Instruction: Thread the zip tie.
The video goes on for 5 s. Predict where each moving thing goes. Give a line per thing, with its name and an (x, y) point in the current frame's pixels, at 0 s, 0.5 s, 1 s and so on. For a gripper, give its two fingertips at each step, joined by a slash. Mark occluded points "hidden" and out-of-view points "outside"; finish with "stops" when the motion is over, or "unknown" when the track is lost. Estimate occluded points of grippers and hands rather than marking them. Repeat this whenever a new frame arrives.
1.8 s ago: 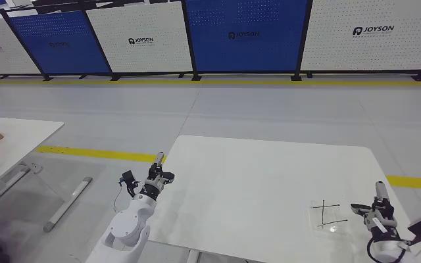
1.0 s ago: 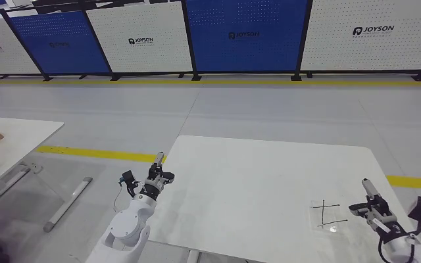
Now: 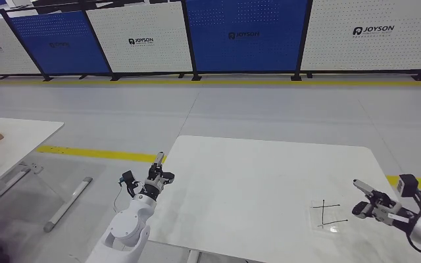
robot's right gripper: (355, 181)/(353, 207) (353, 179)/(354, 206) (354, 190)/(351, 218) (349, 194)/(351, 223) (346, 202)/(357, 226) (343, 206)/(356, 226) (342, 210)/(350, 228) (340, 206)/(349, 226) (340, 211)/(348, 227) (341, 216)/(346, 226) (341, 218)/(344, 225)

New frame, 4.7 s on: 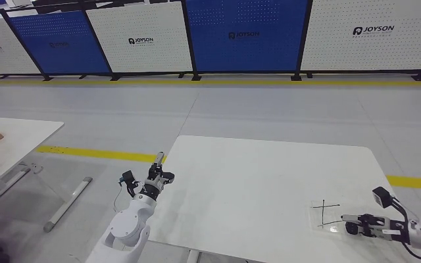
black zip tie: (332, 223) (332, 222) (332, 222) (334, 215) (333, 209) (322, 198) (319, 197) (319, 197) (302, 194) (286, 192) (278, 192)
robot's left gripper: (169, 173)/(161, 151) (169, 173)/(161, 151) (169, 173)/(161, 151) (169, 173)/(161, 151) (169, 173)/(161, 151) (169, 173)/(161, 151) (170, 168)/(162, 147) (206, 180)/(213, 163) (210, 187)/(218, 170) (228, 194)/(240, 178) (238, 196)/(241, 176)
robot's right gripper: (341, 217)/(346, 226) (341, 217)/(344, 224) (342, 220)/(342, 220) (348, 213)/(348, 213) (348, 211)/(348, 211) (333, 198)/(333, 198) (333, 198)/(333, 198) (333, 198)/(333, 198) (320, 192)/(320, 192) (300, 195)/(300, 195) (290, 190)/(290, 190)

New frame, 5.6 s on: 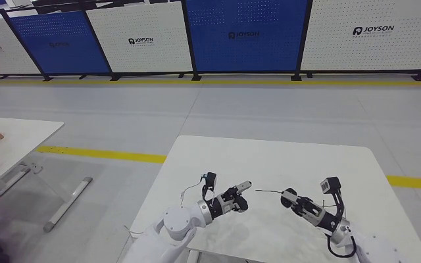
black zip tie: (269, 191) (262, 188) stops
robot's left gripper: (245, 201)/(250, 181) (261, 203)/(262, 181) (263, 201)/(262, 180) (263, 198)/(261, 178) (265, 192)/(264, 180) (268, 189)/(267, 185) (267, 187)/(267, 185) (267, 183)/(267, 182) stops

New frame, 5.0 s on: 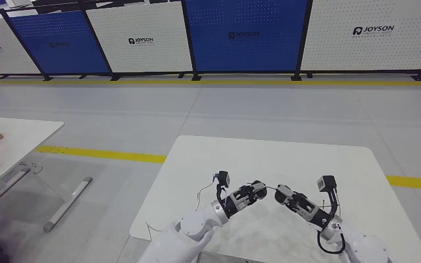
black zip tie: (262, 185) (255, 191) (249, 186) (237, 173) (237, 174) (237, 174) (241, 189) (244, 188) (247, 187) (250, 189) (254, 194)
robot's left gripper: (265, 183)/(265, 183) (262, 196)/(262, 196) (250, 178)/(249, 178) (238, 169)/(238, 169) (228, 163)/(228, 163) (240, 170)/(239, 170) (243, 185)/(243, 185) (244, 167)/(244, 167) (244, 175)/(244, 175) (254, 187)/(254, 187) (256, 190)/(256, 190)
robot's right gripper: (277, 186)/(276, 190) (310, 182)/(295, 194) stops

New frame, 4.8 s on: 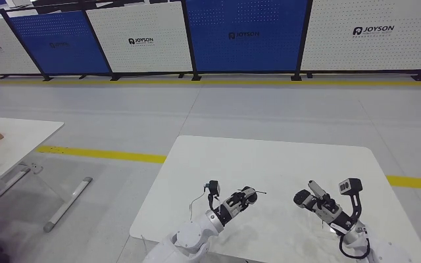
black zip tie: (252, 191) (256, 198) (259, 204) stops
robot's left gripper: (254, 188)/(254, 187) (263, 202)/(263, 202) stops
robot's right gripper: (310, 182)/(295, 194) (310, 182)/(295, 194) (309, 182)/(295, 194) (311, 181)/(310, 197) (309, 182)/(308, 198) (308, 189)/(321, 204) (307, 192)/(322, 205) (310, 198)/(336, 208) (308, 202)/(342, 213) (305, 205)/(340, 214) (304, 205)/(340, 212)

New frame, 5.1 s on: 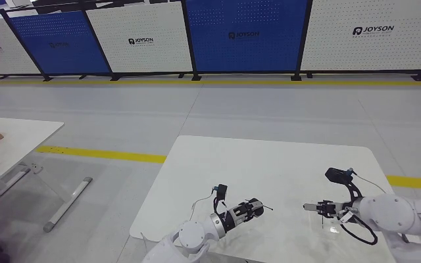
black zip tie: (323, 214) (323, 214) (323, 214) (323, 214) (323, 214) (323, 214) (323, 214) (323, 214) (323, 214) (326, 212) (332, 208)
robot's right gripper: (303, 207)/(339, 214) (303, 206)/(339, 214) (305, 204)/(341, 214) (311, 205)/(346, 214) (319, 211)/(336, 215) (316, 213)/(332, 216) (316, 215)/(328, 218) (315, 214)/(327, 217) (321, 214)/(321, 214) (323, 215)/(324, 215) (330, 207)/(331, 207)

